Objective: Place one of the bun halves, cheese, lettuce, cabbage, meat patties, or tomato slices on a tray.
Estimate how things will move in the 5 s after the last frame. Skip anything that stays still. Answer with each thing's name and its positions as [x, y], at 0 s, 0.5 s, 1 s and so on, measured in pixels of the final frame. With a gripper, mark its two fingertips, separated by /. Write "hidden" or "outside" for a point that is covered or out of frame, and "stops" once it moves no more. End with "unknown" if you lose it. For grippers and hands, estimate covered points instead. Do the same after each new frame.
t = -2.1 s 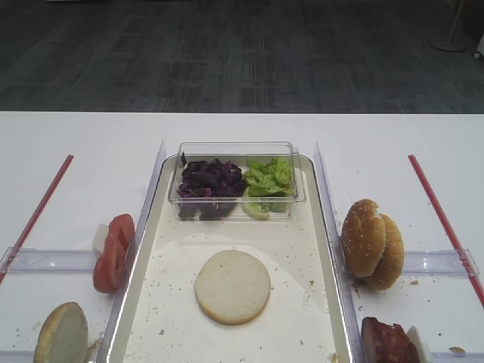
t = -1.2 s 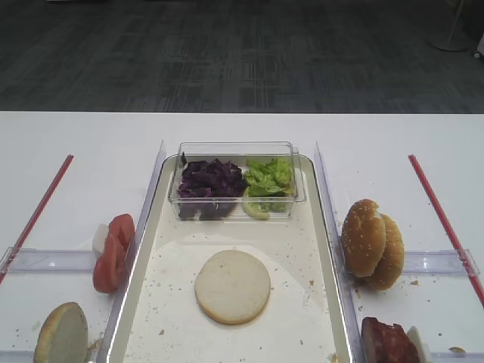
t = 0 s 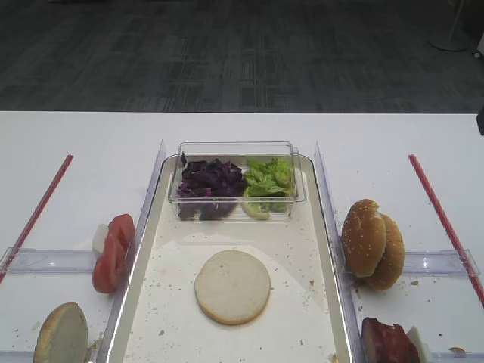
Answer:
robot's right gripper: outside [423, 119]/[472, 120] [399, 143]/[441, 141] [382, 136]/[423, 138] [327, 150]/[365, 146] [261, 171]/[298, 160] [252, 178]/[288, 167] [239, 169]/[274, 159] [241, 178]/[273, 165] [248, 181]/[276, 169] [250, 189]/[276, 178]

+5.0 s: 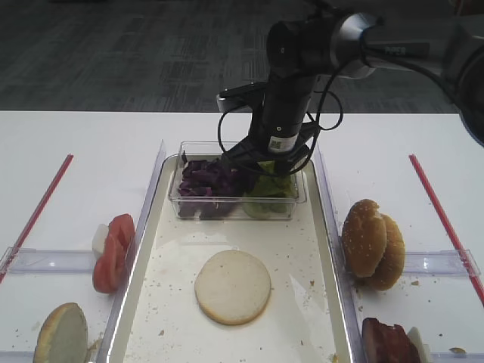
green lettuce leaf: [271, 178] [270, 178] [269, 179] [268, 176] [261, 161] [252, 142] [248, 136] [226, 125] [228, 155] [225, 197] [221, 236]
robot's right gripper: [250, 189]/[276, 178] [258, 192]/[276, 184] [265, 192]/[274, 187] [268, 189]/[271, 188] [262, 163]/[265, 162] [257, 141]/[260, 140] [252, 136]/[255, 135] [232, 123]/[236, 122] [235, 148]/[239, 147] [219, 232]/[224, 229] [209, 263]/[214, 260]

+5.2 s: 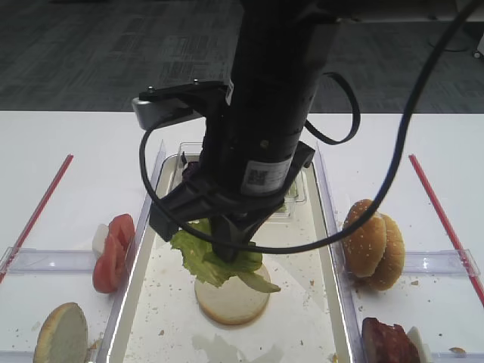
green lettuce leaf: [219, 256] [222, 268] [225, 281] [226, 279] [226, 278] [226, 279] [227, 286] stops
robot's right gripper: [216, 260]/[221, 257] [223, 283]/[228, 279] [214, 287]/[218, 284] [226, 277]/[230, 274] [227, 276]/[231, 273] [227, 277]/[231, 274] [221, 300]/[238, 286] [216, 304]/[249, 274] [213, 307]/[253, 270] [207, 271]/[246, 235] [177, 225]/[219, 193]

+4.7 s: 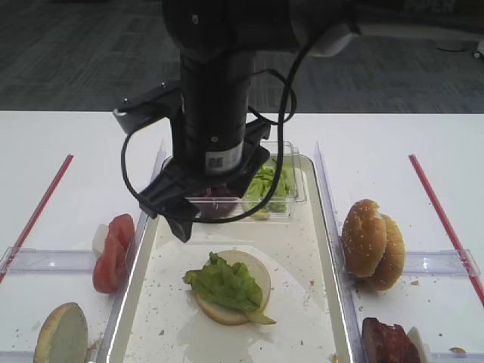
robot's right gripper: [186, 239]/[228, 206] [180, 224]/[221, 192] [229, 190]/[268, 164] [322, 145]/[364, 132] [407, 127]/[454, 121] [425, 124]/[473, 122] [439, 79]/outside outside outside/[327, 12] outside outside

